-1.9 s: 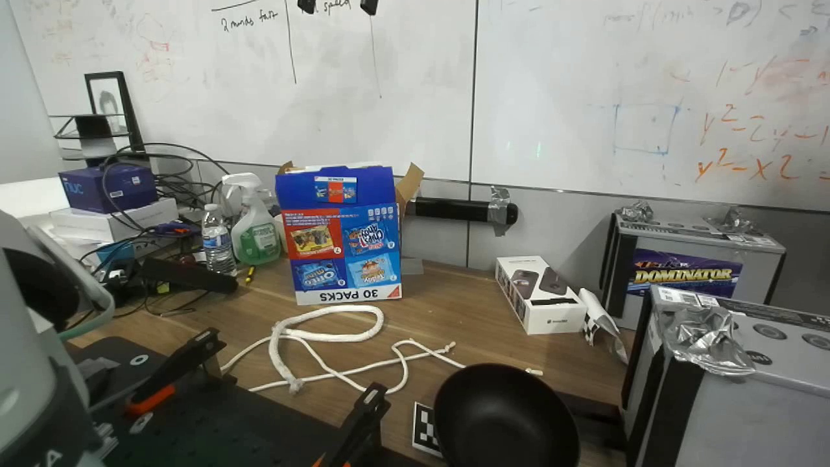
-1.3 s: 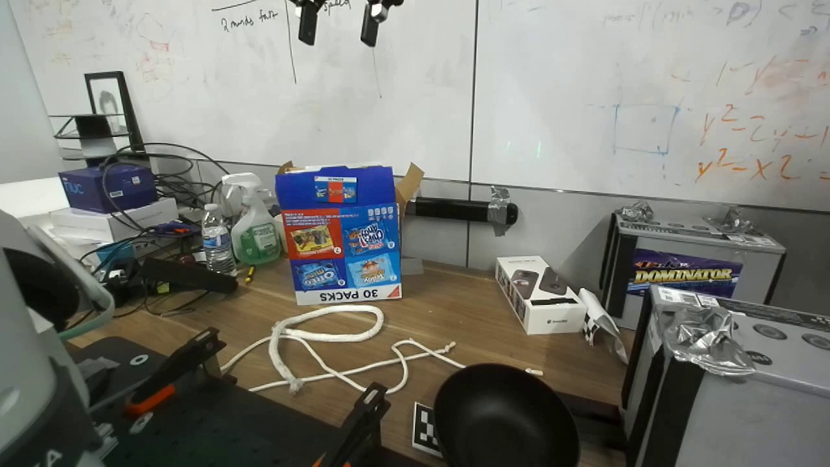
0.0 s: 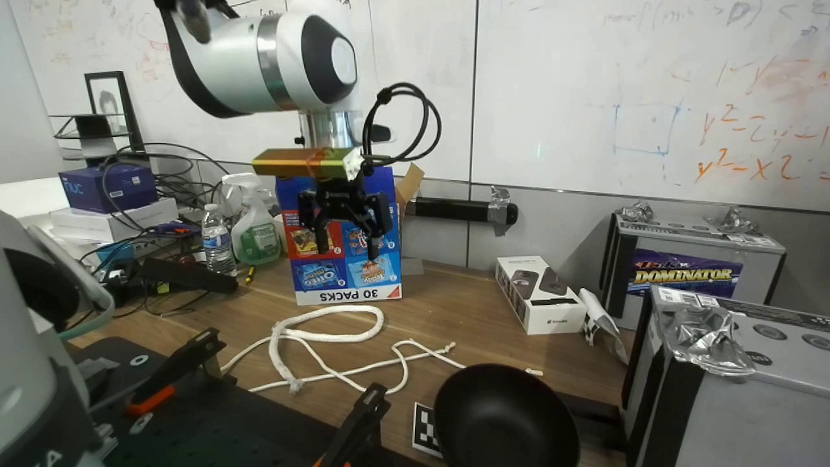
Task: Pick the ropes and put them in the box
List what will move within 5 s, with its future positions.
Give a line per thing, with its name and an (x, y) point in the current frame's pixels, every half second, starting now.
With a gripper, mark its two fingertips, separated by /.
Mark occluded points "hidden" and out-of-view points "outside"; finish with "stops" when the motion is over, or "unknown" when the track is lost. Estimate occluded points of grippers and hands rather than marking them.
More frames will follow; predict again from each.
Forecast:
thick white rope: (320, 336) (320, 336) (320, 336) (320, 336) (320, 336) (320, 336) (320, 336) (317, 337) (323, 323) (346, 266) (365, 183)
gripper: (372, 258)/(325, 253) (363, 295)/(323, 285) (360, 317)/(324, 303) (370, 334)/(336, 320) (379, 343)/(346, 328) (380, 345)/(350, 330) (375, 341)/(363, 335) (374, 343)/(368, 340) (379, 308)/(373, 306) (387, 216)/(380, 216) (386, 104)/(379, 105)

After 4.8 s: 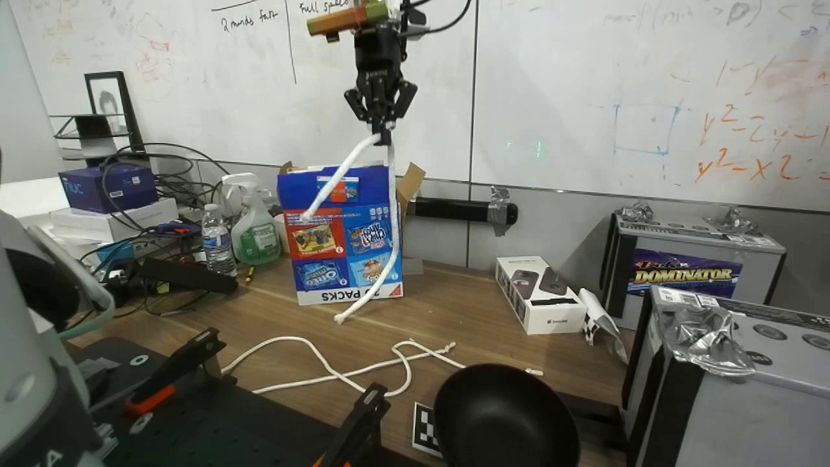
thick white rope: (366, 211) (365, 140) (358, 123) (367, 151) (366, 189) (370, 197) (373, 205) stops
gripper: (388, 147)/(381, 148) (374, 59)/(368, 61) (356, 47)/(350, 48) (358, 84)/(353, 84) (359, 135)/(354, 134) (357, 156)/(347, 153) (362, 157)/(332, 148) (374, 149)/(338, 143) (388, 130)/(345, 131) (409, 180)/(361, 180) (427, 235)/(380, 233)

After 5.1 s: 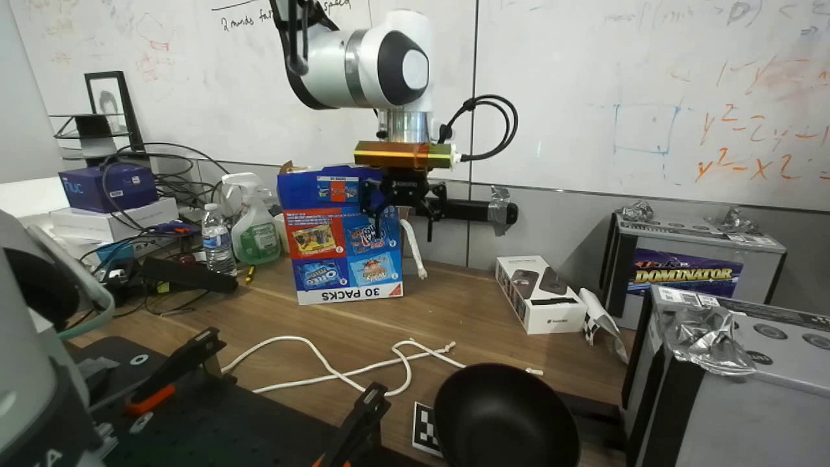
thick white rope: (373, 205) (373, 205) (373, 205) (373, 205) (372, 205) (367, 195) (362, 185) (355, 172) (350, 179) (348, 186) (347, 194)
gripper: (428, 241)/(381, 239) (428, 263)/(383, 260) (432, 262)/(389, 259) (424, 268)/(398, 266) (413, 269)/(407, 269) (407, 247)/(401, 246) (388, 178)/(382, 178) (376, 134)/(370, 135) (358, 152)/(353, 152) (363, 176)/(357, 176) (377, 174)/(349, 175)

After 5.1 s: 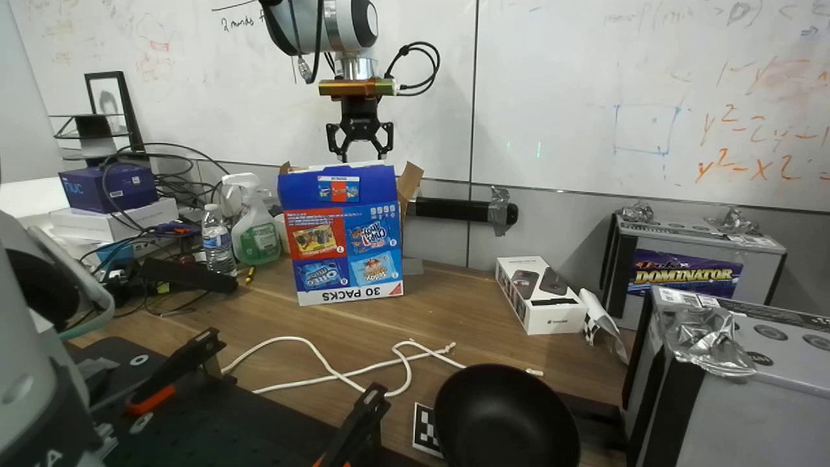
gripper: (380, 171)/(349, 173) (394, 135)/(353, 139) (390, 117)/(345, 125) (397, 190)/(351, 192) (424, 276)/(380, 265) (434, 334)/(394, 315) (422, 360)/(385, 340) (421, 371)/(383, 351) (424, 375)/(386, 355) (418, 371)/(395, 359) (410, 367)/(405, 365)

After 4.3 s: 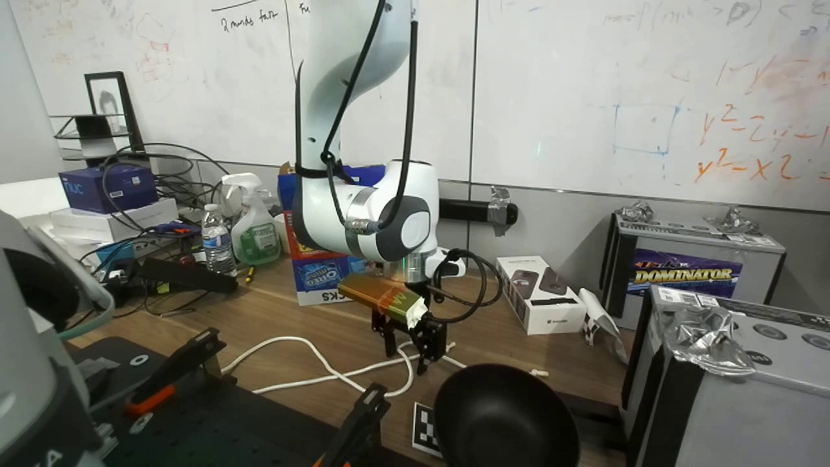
thin white rope: (363, 367) (365, 369) (367, 367) (368, 341) (374, 282) (392, 199) (362, 140) (357, 132) (361, 146) (370, 173) (375, 195)
gripper: (421, 372)/(391, 357) (411, 368)/(403, 363) (411, 367)/(406, 364) (413, 315)/(408, 313) (406, 216)/(400, 216) (384, 105)/(379, 106) (362, 41)/(357, 43) (352, 31)/(348, 33) (365, 57)/(360, 59) (374, 96)/(370, 97) (361, 119)/(357, 119)

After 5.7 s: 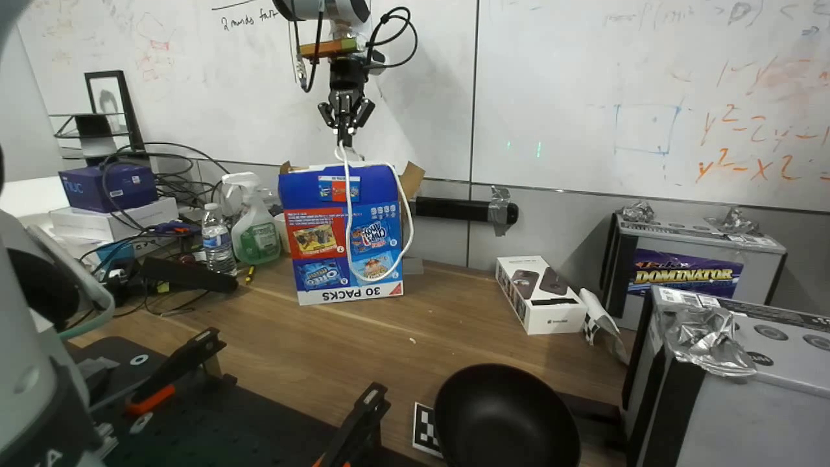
gripper: (350, 148)/(343, 148) (360, 143)/(334, 145) (374, 108)/(340, 114) (383, 60)/(343, 69) (393, 70)/(351, 78) (406, 120)/(362, 126) (404, 180)/(355, 180) (381, 231)/(326, 228) (388, 233)/(337, 233) (389, 233)/(343, 233) (381, 234)/(338, 232)

